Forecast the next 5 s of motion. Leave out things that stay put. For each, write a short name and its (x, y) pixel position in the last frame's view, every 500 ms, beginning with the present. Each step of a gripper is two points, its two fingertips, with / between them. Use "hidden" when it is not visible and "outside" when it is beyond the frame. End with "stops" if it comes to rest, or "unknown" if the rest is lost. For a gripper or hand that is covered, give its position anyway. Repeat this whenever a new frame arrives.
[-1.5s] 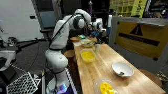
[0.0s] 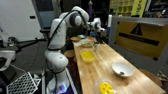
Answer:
thin brown-handled utensil: (97, 45) (97, 45) (97, 45) (97, 45) (97, 45) (97, 45) (96, 44) (95, 42) (94, 38) (96, 37) (98, 36)
gripper: (101, 43)/(98, 41) (100, 43)/(97, 41) (100, 42)/(97, 40) (100, 42)/(98, 41) (100, 42)/(99, 42) (99, 42)/(99, 41) (98, 40)/(98, 40) (97, 39)/(97, 39) (96, 34)/(96, 34) (97, 31)/(97, 31) (100, 31)/(99, 30)

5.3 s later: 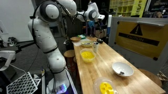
thin brown-handled utensil: (99, 36) (99, 36) (98, 37) (99, 40) (99, 42) (99, 41) (98, 40) (95, 37) (94, 35) stops
gripper: (101, 32)/(101, 32) (101, 34)/(101, 33) (100, 34)/(100, 33) (101, 36)/(101, 35) (102, 38)/(102, 37) (102, 38)/(101, 38) (99, 36)/(99, 35) (97, 32)/(96, 32) (95, 30)/(95, 30) stops

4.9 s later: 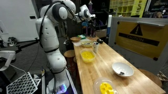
thin brown-handled utensil: (94, 34) (93, 34) (92, 34) (91, 34) (91, 35) (90, 35) (90, 36) (90, 38) (89, 42) stops
gripper: (95, 31)/(95, 31) (94, 31)/(94, 31) (93, 32)/(92, 32) (92, 31)/(92, 31) (92, 32)/(91, 32) (91, 32)/(91, 32) (91, 32)/(90, 32) (90, 32)/(90, 32) (91, 32)/(89, 33) (92, 31)/(88, 32) (96, 31)/(92, 32)

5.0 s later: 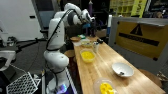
gripper: (96, 31)/(92, 32) (96, 33)/(93, 32) (96, 35)/(93, 34) (97, 38)/(94, 36) (96, 39)/(94, 36) (96, 41)/(94, 38) (97, 43)/(94, 39) (96, 43)/(94, 40) (97, 43)/(94, 40) (97, 44)/(95, 40) (97, 44)/(95, 41)

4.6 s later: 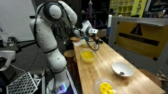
thin silver utensil: (96, 45) (96, 45) (96, 45) (96, 45) (96, 45) (96, 43) (95, 42) (94, 41) (93, 40) (92, 39) (92, 38)
gripper: (97, 44)/(95, 40) (97, 44)/(96, 42) (97, 43)/(96, 42) (96, 43)/(96, 42) (96, 42)/(96, 41) (95, 40)/(95, 39) (94, 38)/(93, 37) (91, 36)/(91, 36) (89, 35)/(89, 34) (89, 34)/(89, 34) (89, 32)/(88, 32)

